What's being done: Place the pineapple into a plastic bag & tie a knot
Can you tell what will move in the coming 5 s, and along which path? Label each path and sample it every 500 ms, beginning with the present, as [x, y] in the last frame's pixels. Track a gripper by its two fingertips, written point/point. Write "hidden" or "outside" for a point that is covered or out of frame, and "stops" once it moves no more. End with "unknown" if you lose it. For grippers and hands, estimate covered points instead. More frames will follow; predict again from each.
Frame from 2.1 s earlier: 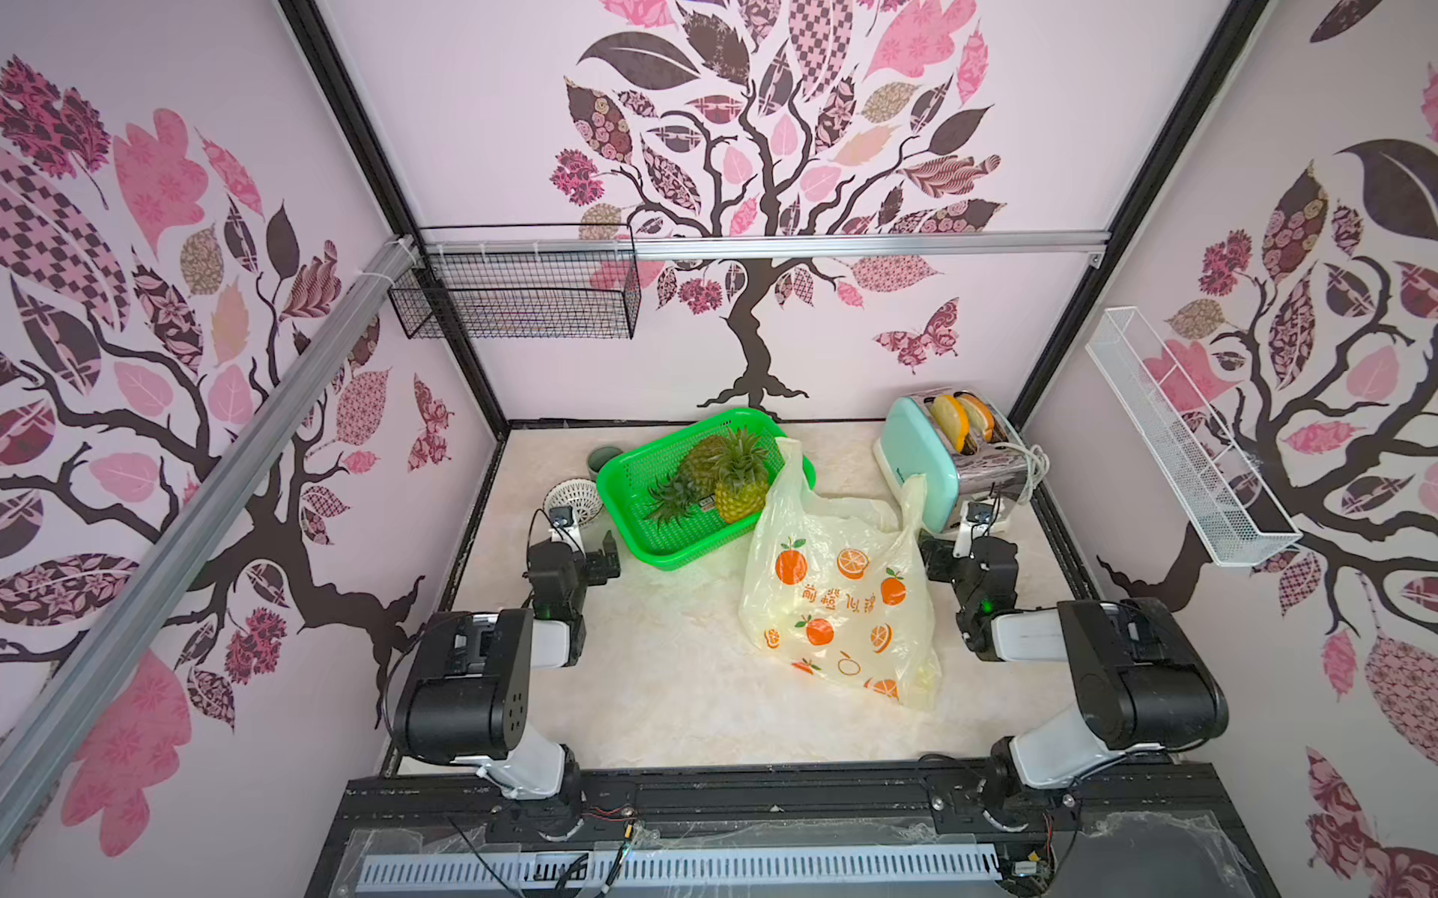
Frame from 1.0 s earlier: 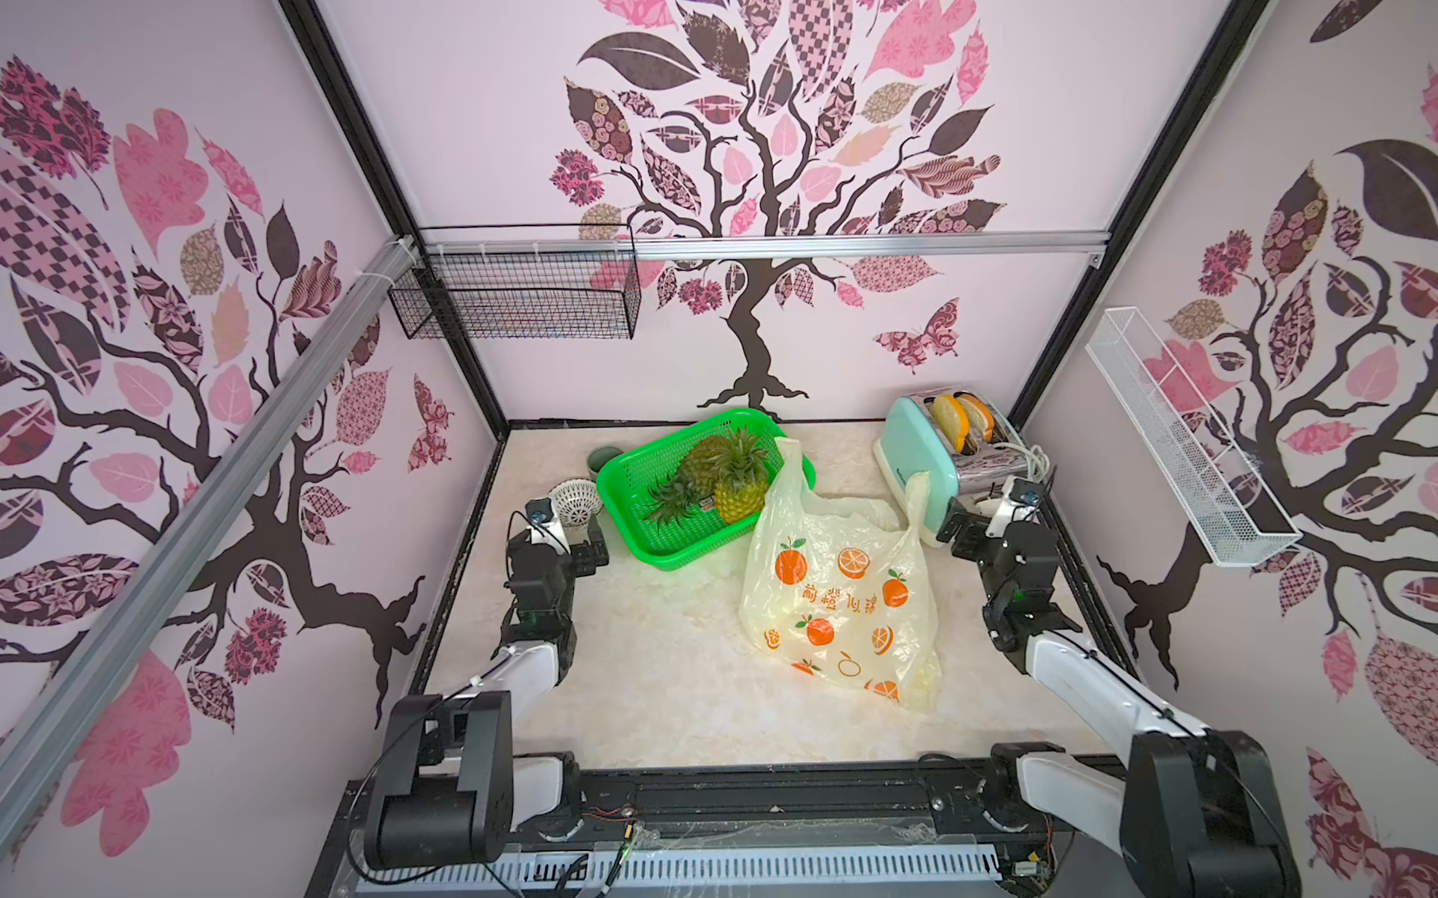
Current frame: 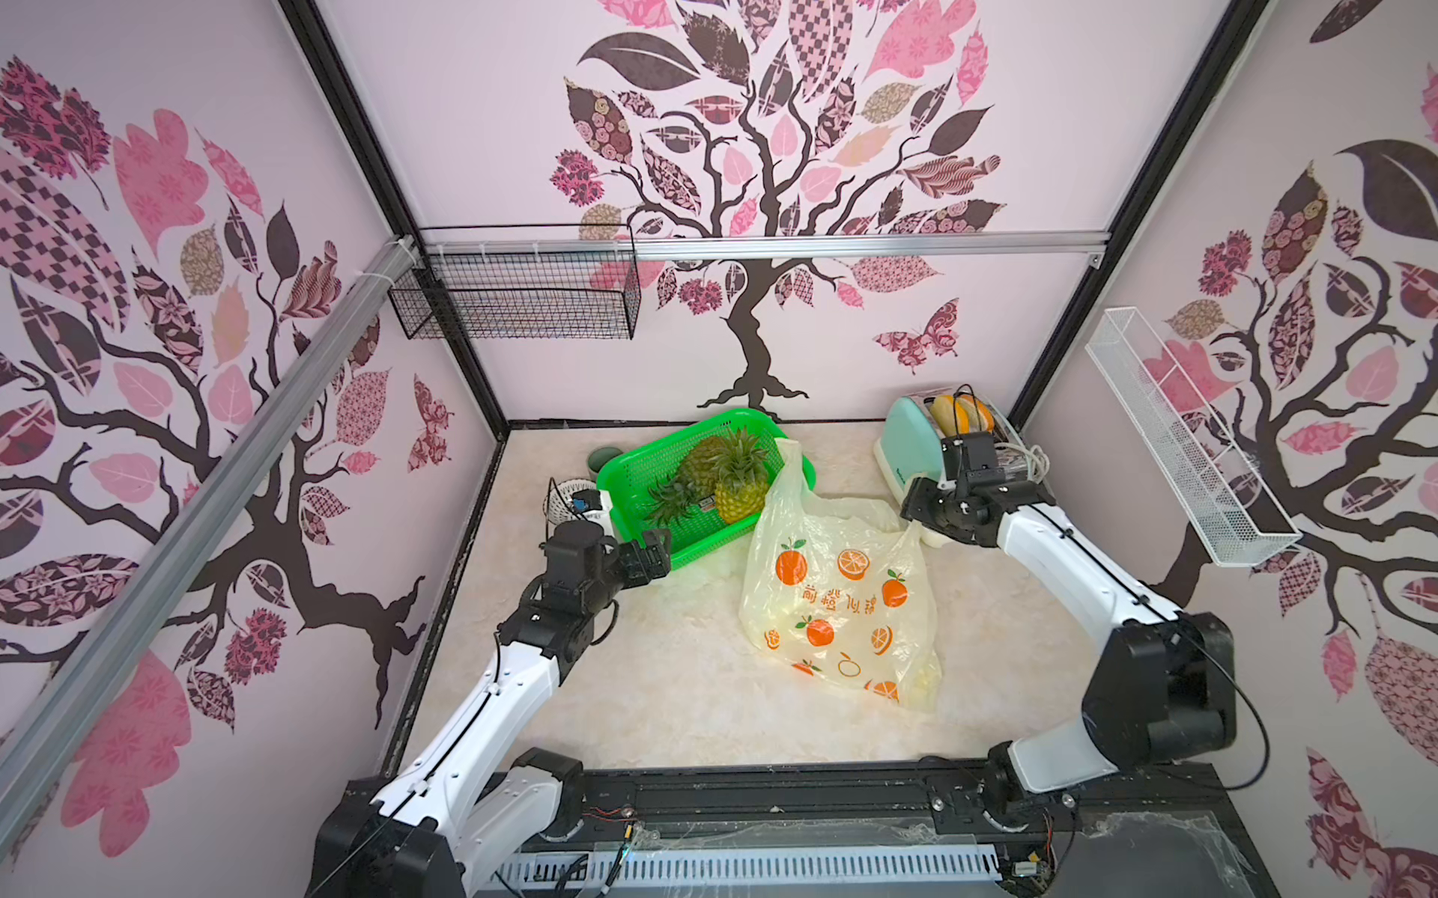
plastic bag with orange print: [840, 588] [844, 592] [852, 585] [861, 591] [866, 603] [868, 607] [868, 603] [863, 571] [865, 573] [867, 579] [883, 517]
robot's left gripper: [619, 543]/[668, 532] [635, 533]/[683, 521] [716, 502]/[767, 497] [751, 475]/[801, 469] [756, 482]/[795, 483] [761, 492]/[796, 491] [789, 490]/[790, 490] [820, 450]/[821, 450] [818, 466]/[819, 466] stops
robot's right gripper: [903, 502]/[935, 515] [915, 509]/[915, 509] [913, 509]/[914, 508] [903, 529]/[903, 529] [904, 548]/[905, 547] [906, 554]/[906, 553] [905, 571]/[912, 562] [924, 522]/[983, 526] [932, 519]/[997, 541] [914, 491]/[969, 510] [947, 513]/[949, 514]

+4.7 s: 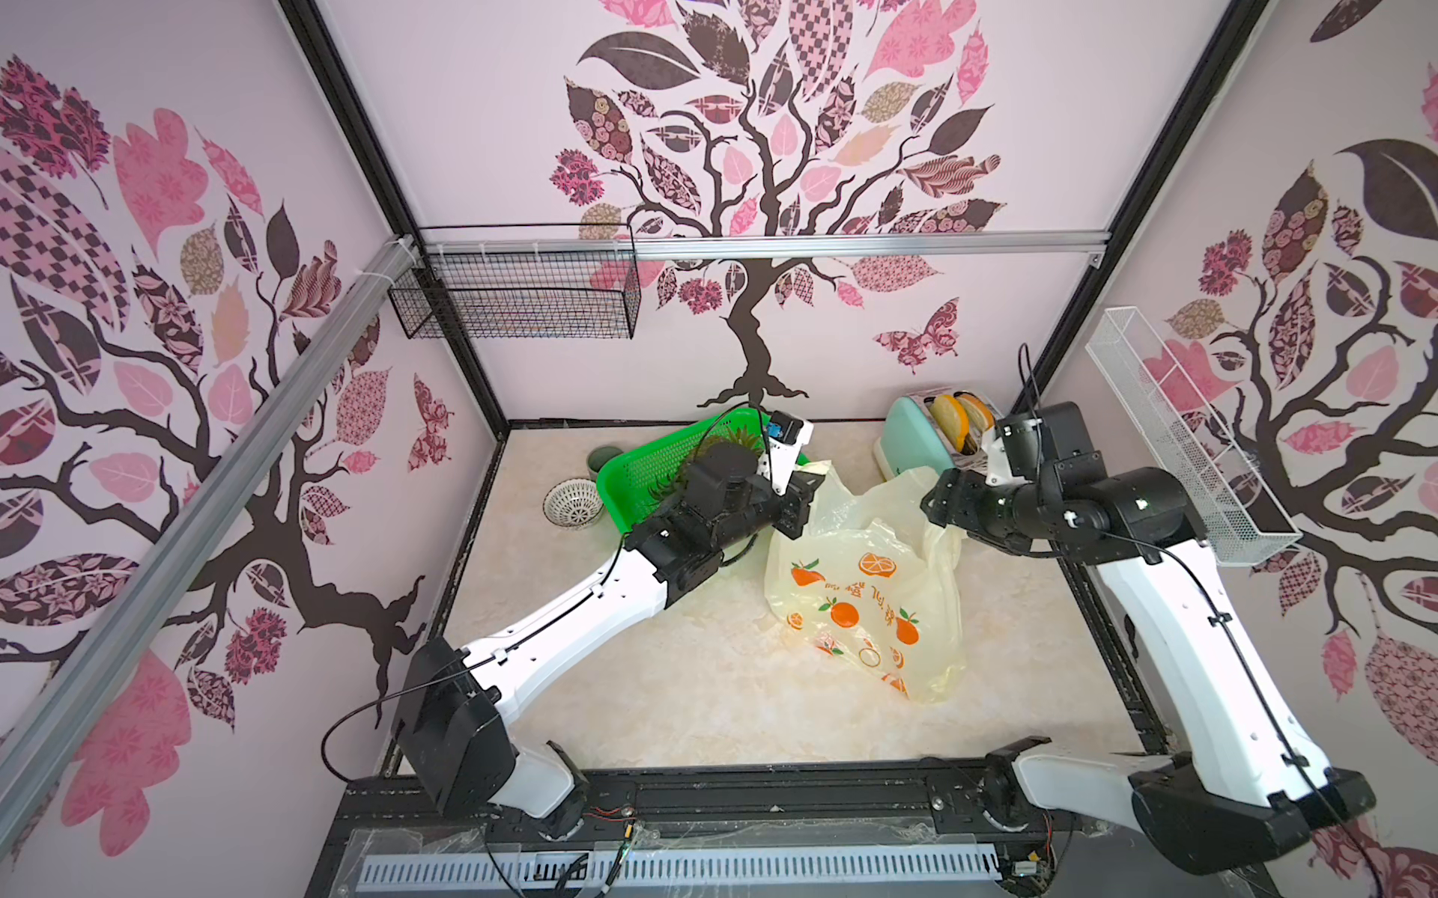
plastic bag with orange print: [867, 579] [894, 476] [886, 503] [869, 561] [861, 597] [857, 601] [852, 584] stops
robot's left gripper: [821, 473]/[822, 473] [831, 425]/[832, 425] [806, 523]/[807, 523] [781, 529]/[786, 532] [756, 553]/[757, 553] [773, 515]/[773, 515] [738, 528]/[784, 532] [636, 475]/[700, 466] [696, 461]/[750, 462] [714, 452]/[765, 455] [713, 444]/[763, 448]
robot's right gripper: [923, 503]/[968, 522] [946, 449]/[947, 449] [933, 560]/[933, 560] [948, 566]/[948, 566] [953, 591]/[953, 591] [953, 520]/[954, 519] [957, 581]/[958, 581] [965, 571]/[965, 571] [960, 570]/[961, 570] stops

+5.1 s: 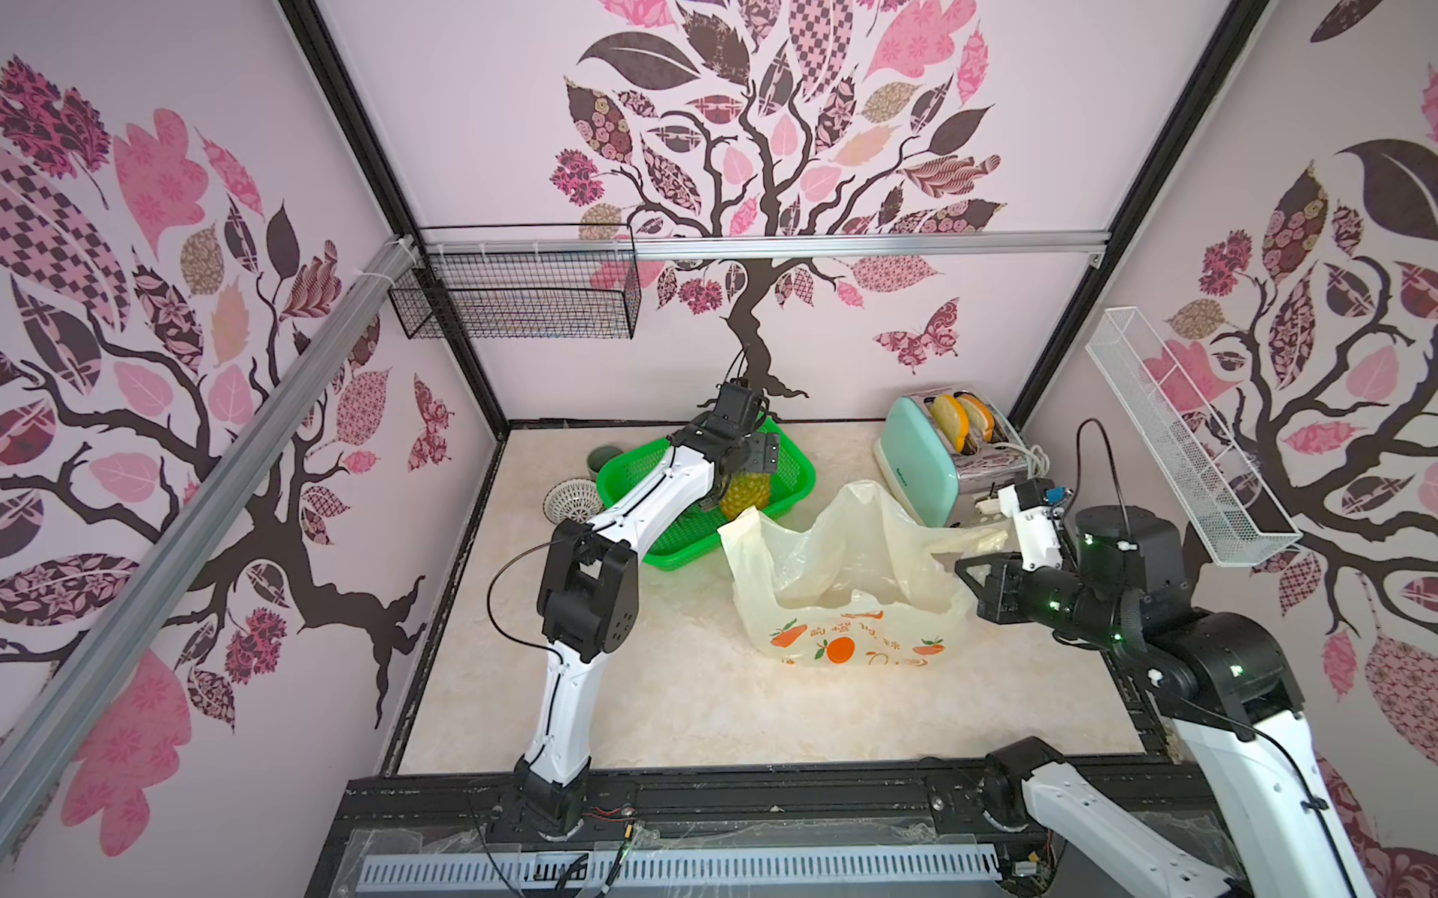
plastic bag with orange print: [849, 581] [853, 581] [854, 581] [856, 581] [859, 583] [870, 591] [887, 608] stops
yellow pineapple: [741, 480] [743, 477] [733, 463] [723, 406] [756, 393] [821, 432] [883, 495] [898, 525] [894, 567] [888, 597] [881, 614]
robot's left gripper: [715, 441]/[765, 445] [740, 433]/[747, 434] [728, 427]/[736, 428] [705, 368]/[715, 369] [688, 324]/[699, 325] [825, 409]/[834, 419] [875, 453]/[883, 462] [889, 495]/[897, 501] [898, 556]/[905, 563] [876, 592]/[892, 613] [875, 539]/[903, 591]

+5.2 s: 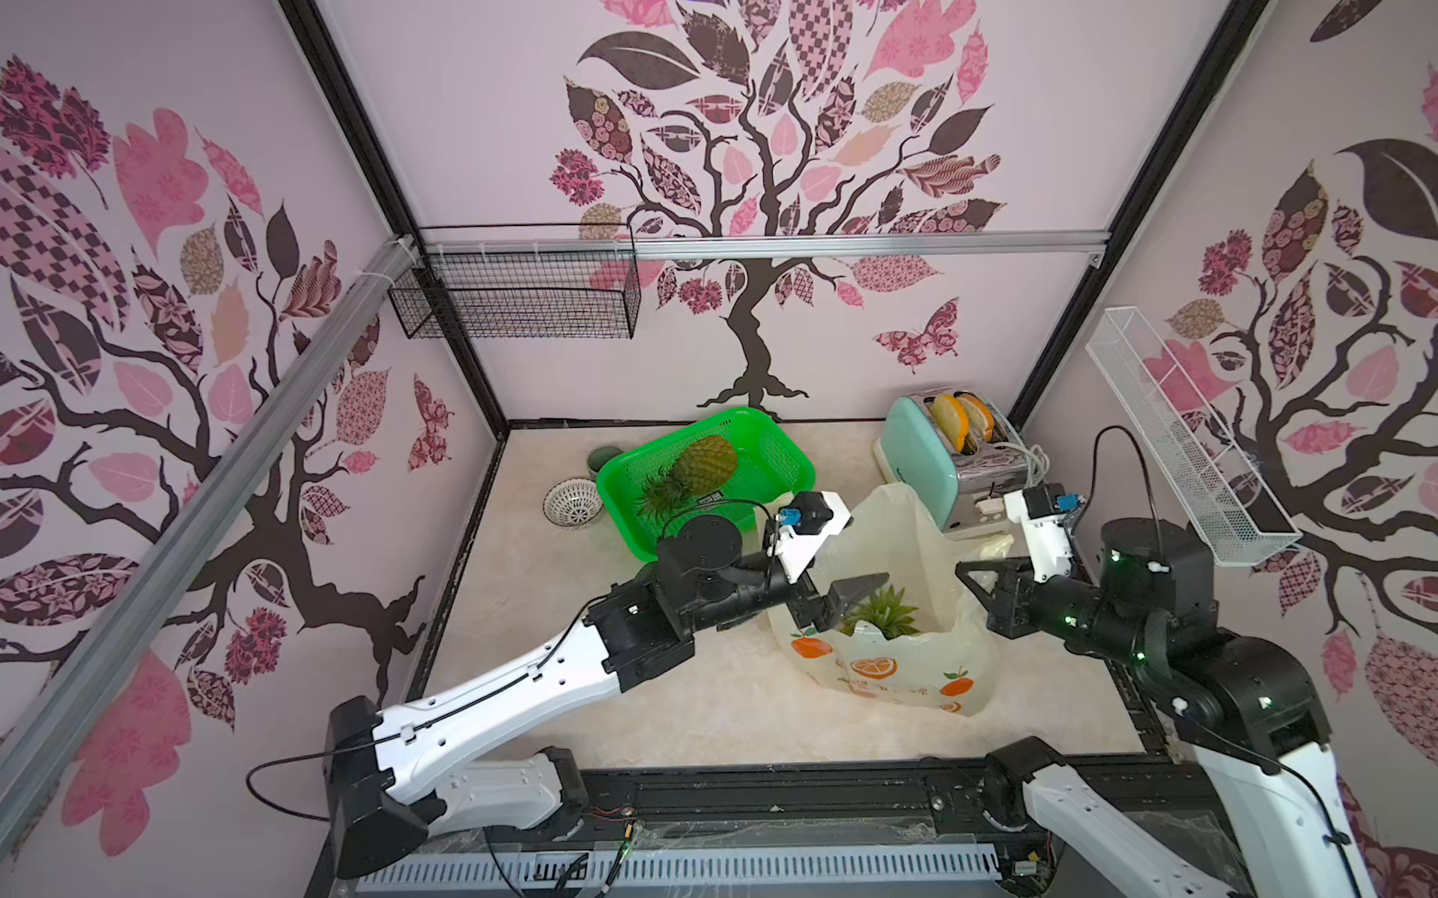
greenish pineapple: [692, 476] [692, 476] [692, 476] [692, 476] [692, 476] [692, 475] [692, 473] [691, 468] [690, 463] [687, 444] [680, 403]
robot's left gripper: [852, 521]/[886, 573] [685, 460]/[740, 465] [635, 487]/[678, 464] [656, 514]/[677, 465] [668, 520]/[664, 471] [663, 513]/[651, 467] [653, 498]/[641, 458] [646, 486]/[642, 471] [644, 474]/[644, 471] [636, 418]/[638, 414] [628, 364]/[631, 361]

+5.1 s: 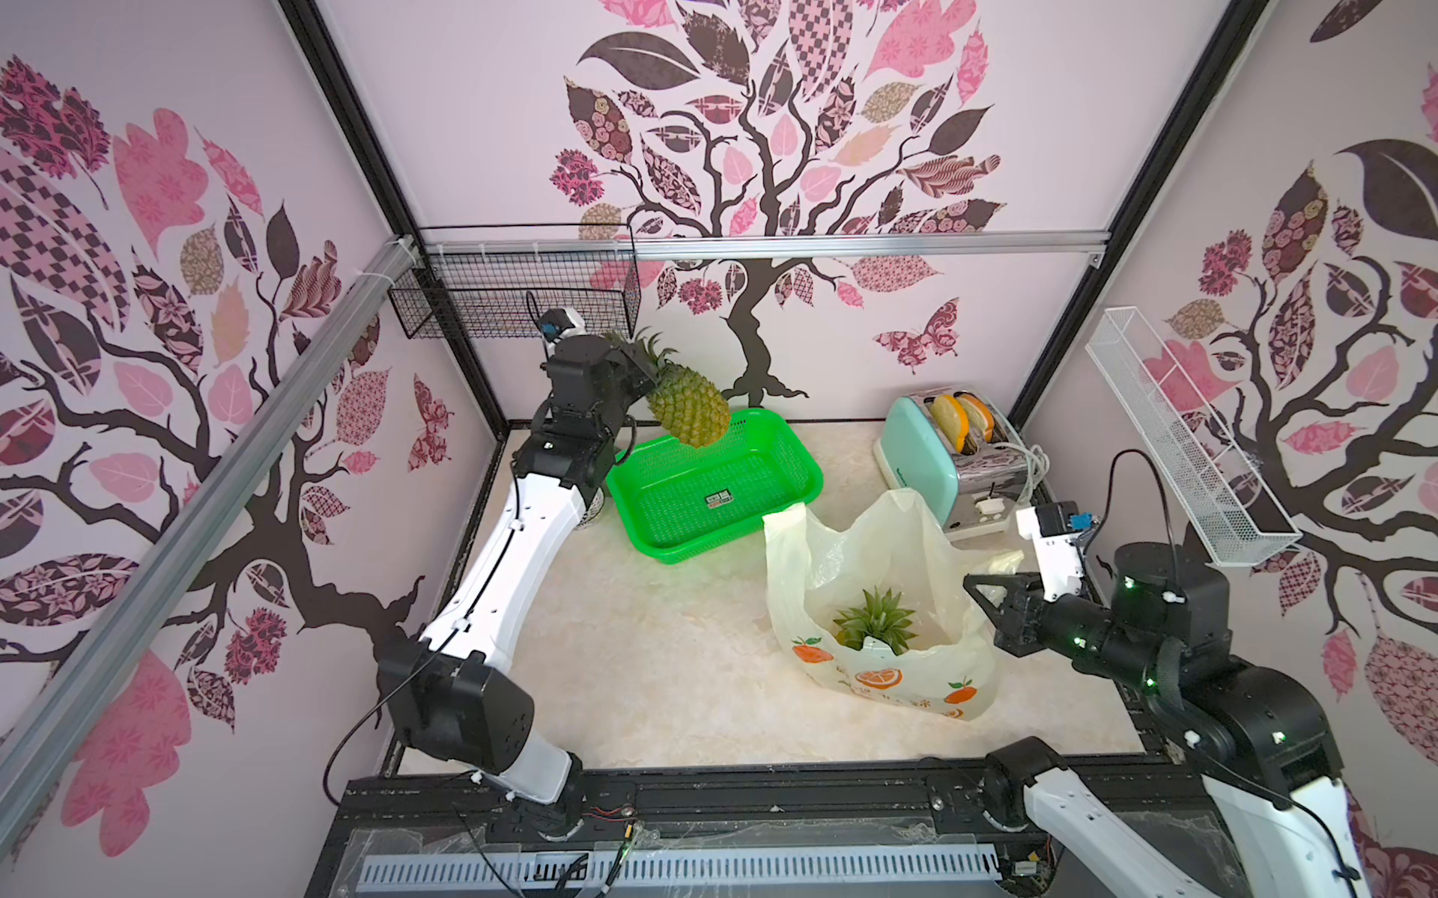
plastic bag with orange print: [883, 611] [885, 611] [885, 611] [884, 612] [882, 614] [883, 617] [888, 619] [898, 615] [897, 615] [892, 613] [847, 585]
yellow pineapple: [874, 622] [874, 622] [874, 622] [881, 622] [877, 625] [865, 626] [857, 626] [871, 624] [870, 623] [867, 612] [830, 575]
greenish pineapple: [679, 395] [800, 391] [878, 502] [922, 557] [925, 563] [914, 577] [907, 593] [921, 604] [921, 604] [920, 600] [876, 570]
robot's left gripper: [628, 348]/[632, 345] [750, 321]/[755, 322] [884, 465]/[889, 468] [920, 491]/[925, 495] [922, 492]/[927, 495] [901, 551]/[905, 555] [883, 545]/[919, 593] [830, 486]/[885, 547] [814, 504]/[868, 547] [849, 511]/[850, 512] [793, 468]/[794, 468]
robot's right gripper: [963, 579]/[964, 579] [960, 580]/[961, 580] [961, 580]/[962, 579] [962, 583]/[963, 583] [966, 584]/[966, 584] [965, 584]/[966, 583] [964, 581]/[964, 581] [961, 581]/[961, 581] [961, 579]/[961, 579] [962, 578]/[962, 578] [928, 508]/[929, 508]

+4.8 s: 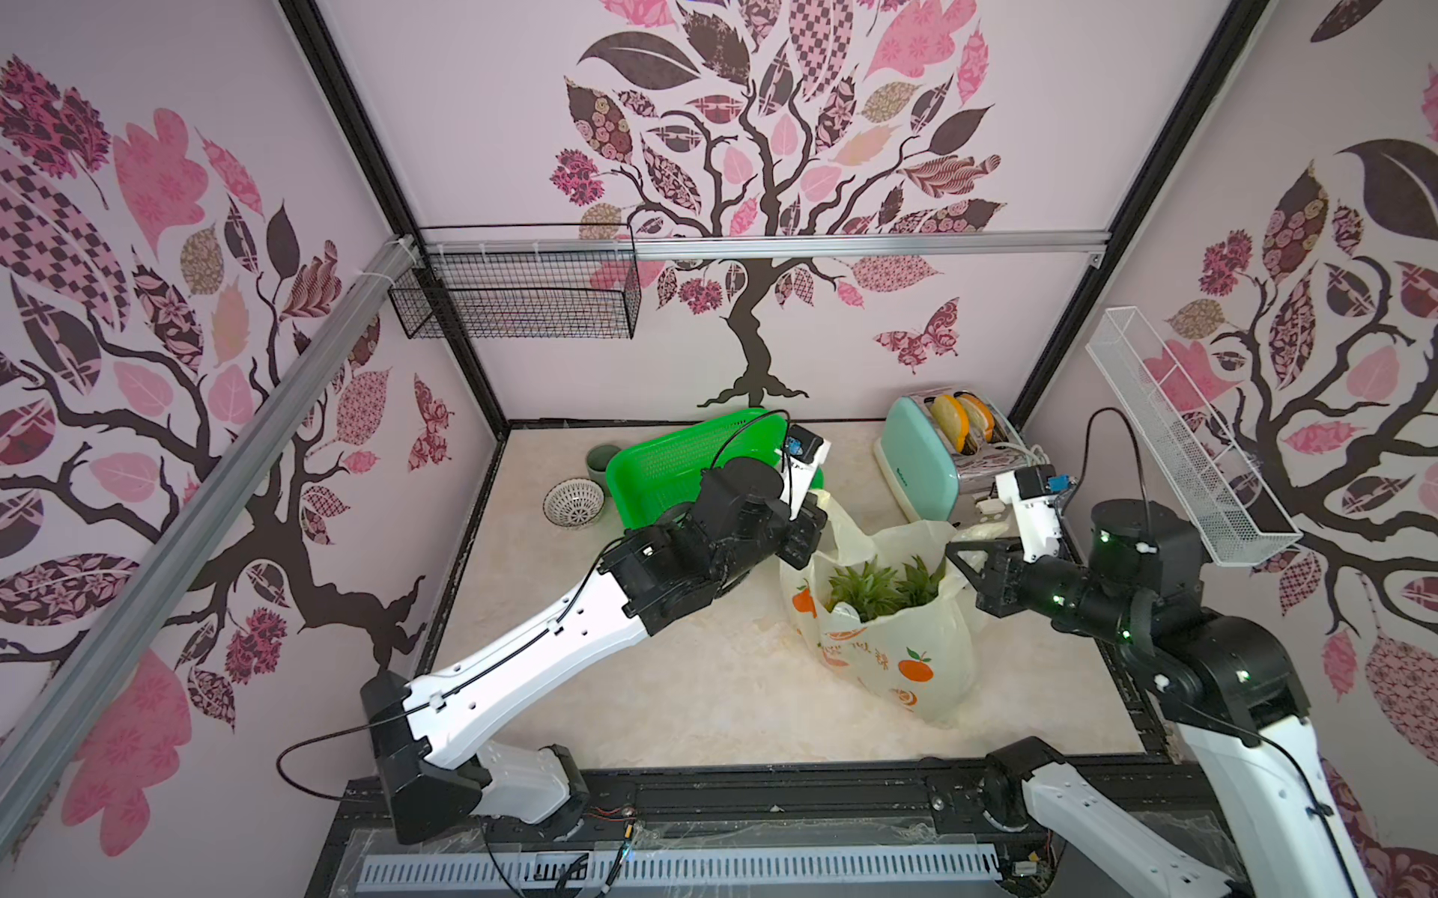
plastic bag with orange print: [885, 611] [789, 548] [791, 584] [779, 578] stops
yellow pineapple: [863, 597] [780, 541] [769, 589] [768, 593] stops
greenish pineapple: [919, 595] [811, 532] [790, 555] stops
robot's left gripper: [821, 493]/[822, 494] [750, 453]/[751, 453] [732, 526]/[733, 526] [732, 523]/[733, 523] [732, 532]/[733, 532] [735, 533]/[736, 533] [718, 525]/[751, 547] [655, 518]/[710, 573] [710, 496]/[745, 553] [716, 505]/[727, 545] [734, 527]/[734, 528]
robot's right gripper: [945, 547]/[945, 547] [905, 472]/[906, 472] [895, 538]/[902, 534] [908, 549]/[952, 501] [849, 543]/[862, 480] [833, 532]/[829, 502] [828, 518]/[828, 517] stops

